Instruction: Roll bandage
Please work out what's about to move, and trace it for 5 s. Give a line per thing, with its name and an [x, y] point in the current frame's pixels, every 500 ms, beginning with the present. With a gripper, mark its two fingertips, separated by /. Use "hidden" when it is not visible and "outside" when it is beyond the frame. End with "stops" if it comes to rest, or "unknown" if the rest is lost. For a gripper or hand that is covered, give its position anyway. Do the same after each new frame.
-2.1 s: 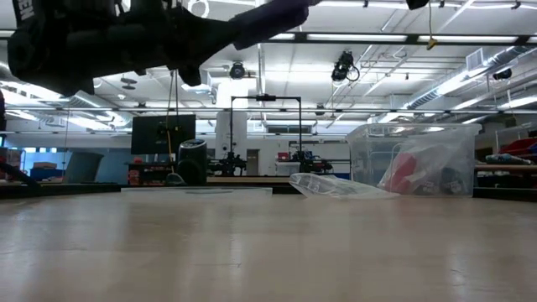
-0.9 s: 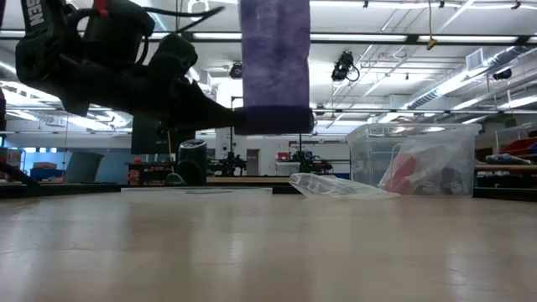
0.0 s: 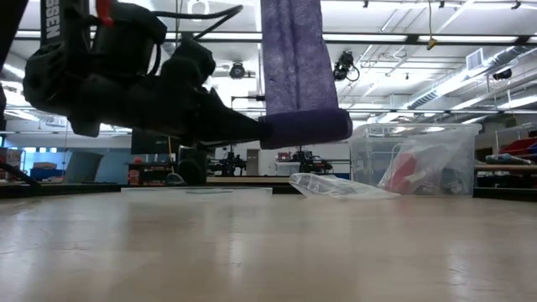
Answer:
purple bandage: [301, 81] [301, 63] [294, 48] [281, 17] [260, 4] [295, 10] [299, 14] [296, 17] hidden hidden [279, 42]
robot's left gripper: [270, 134]/[270, 134] [278, 104]/[278, 104] [266, 78]/[266, 78] [256, 27]/[256, 27] outside outside outside outside outside [227, 25]/[226, 25] [240, 63]/[240, 63]
robot's right gripper: outside outside outside outside outside outside [314, 40]/[314, 40] [315, 25]/[315, 25] outside outside outside

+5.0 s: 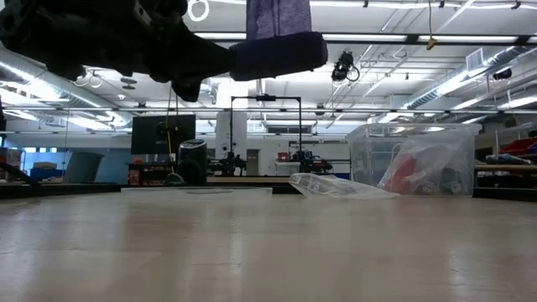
purple bandage: [279, 42] [268, 18] [259, 3] [255, 2] [259, 3] [262, 3] [275, 6] [276, 6] [284, 8] [284, 8] [279, 6]
robot's left gripper: [240, 63]/[240, 63] [243, 8]/[243, 8] outside outside outside outside outside stops
robot's right gripper: outside outside outside outside outside outside outside outside outside outside outside/[369, 27]

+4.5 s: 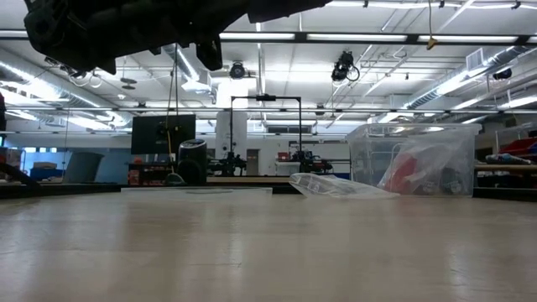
robot's right gripper: outside outside/[369, 27] outside/[298, 10] outside outside outside outside outside outside outside [299, 12]/[318, 12]

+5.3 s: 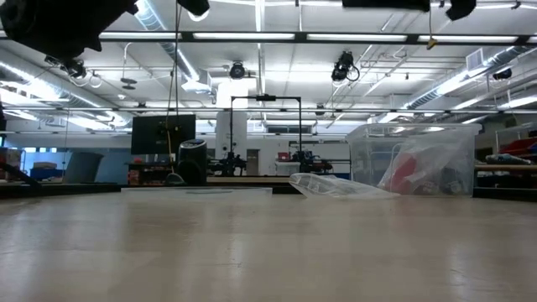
robot's right gripper: outside/[342, 5] outside outside outside outside outside outside outside outside outside outside

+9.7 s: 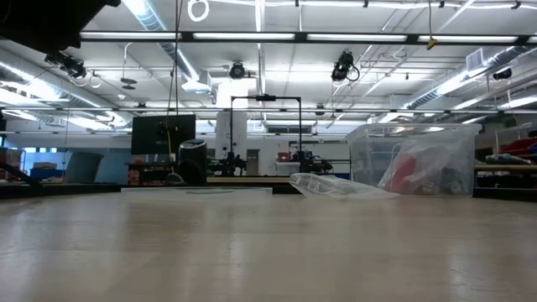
purple bandage: hidden [262, 4] [245, 9] [222, 19] [201, 21] [201, 10] [201, 18] [204, 19] [206, 19] stops
robot's left gripper: outside outside outside [180, 10]/[180, 10] [171, 15]/[171, 15] outside [158, 1]/[158, 1] [160, 4]/[160, 4] [164, 4]/[164, 4] [167, 5]/[167, 5] [168, 0]/[168, 0]
robot's right gripper: outside outside outside outside [207, 47]/[207, 47] outside outside outside outside outside outside

